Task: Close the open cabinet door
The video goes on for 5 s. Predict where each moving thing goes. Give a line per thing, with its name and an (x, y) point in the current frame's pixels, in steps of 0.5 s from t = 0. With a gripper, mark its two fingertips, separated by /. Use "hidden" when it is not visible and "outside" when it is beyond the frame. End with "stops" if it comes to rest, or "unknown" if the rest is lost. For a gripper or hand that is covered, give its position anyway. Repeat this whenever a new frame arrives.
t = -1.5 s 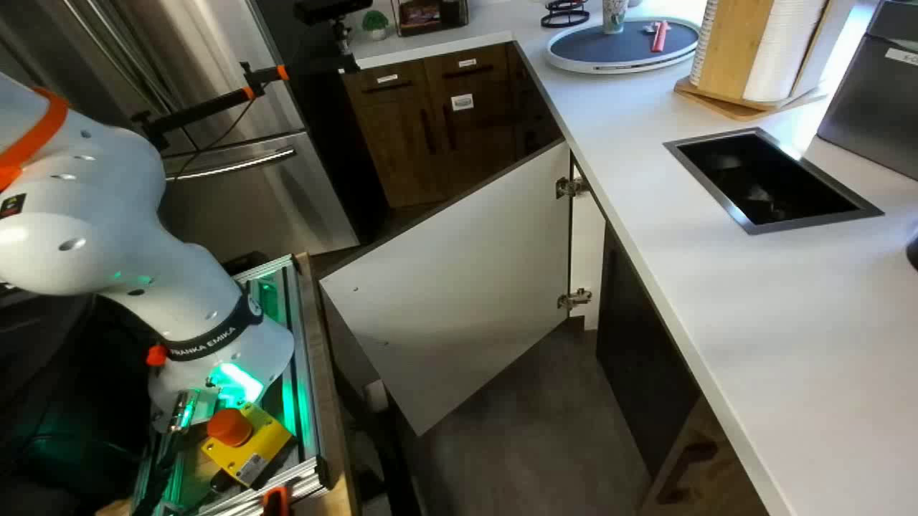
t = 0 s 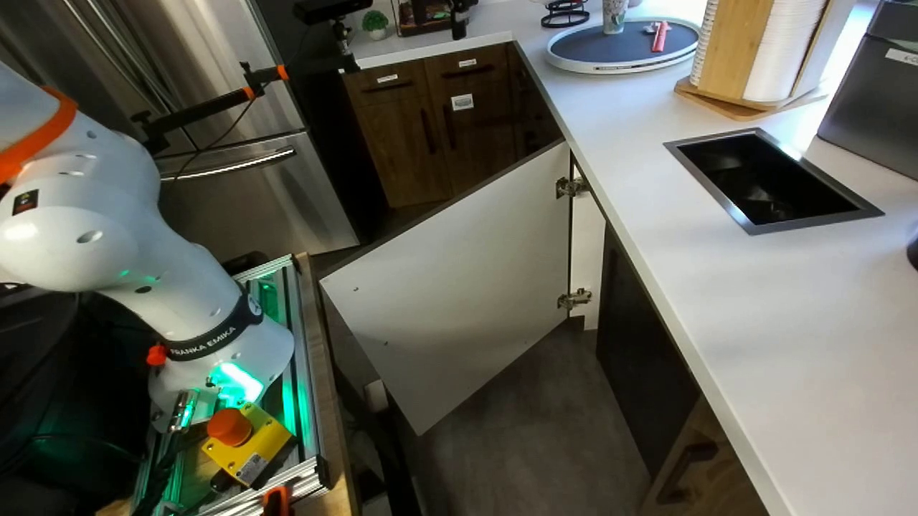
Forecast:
cabinet door: (466, 288) (466, 288) (466, 288) (466, 288) (466, 288) (466, 288) (466, 288) (466, 288) (468, 291) (473, 296) (487, 307)
gripper: (461, 39)/(425, 26) (464, 54)/(426, 41) (466, 103)/(433, 85) (465, 148)/(439, 126) (463, 153)/(438, 131) (447, 176)/(438, 165) (451, 185)/(451, 184) (460, 195)/(460, 194) (464, 198)/(464, 198) (472, 202)/(472, 202) (485, 211)/(485, 210)

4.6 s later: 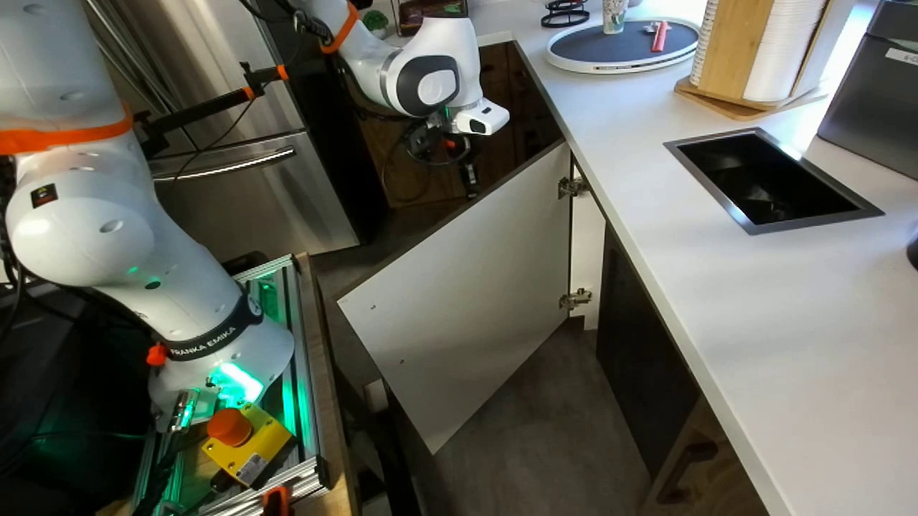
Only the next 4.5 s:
cabinet door: (475, 298) (491, 309) (514, 320) (532, 325) (549, 328) (578, 330) (617, 331) stops
gripper: (474, 204)/(474, 204) (488, 213)/(488, 213) (500, 236)/(500, 235) (512, 243)/(512, 243) (529, 257)/(529, 257) (573, 277)/(573, 276) (589, 285)/(589, 284) (515, 274)/(515, 268) (453, 286)/(449, 269) (438, 209)/(425, 199)

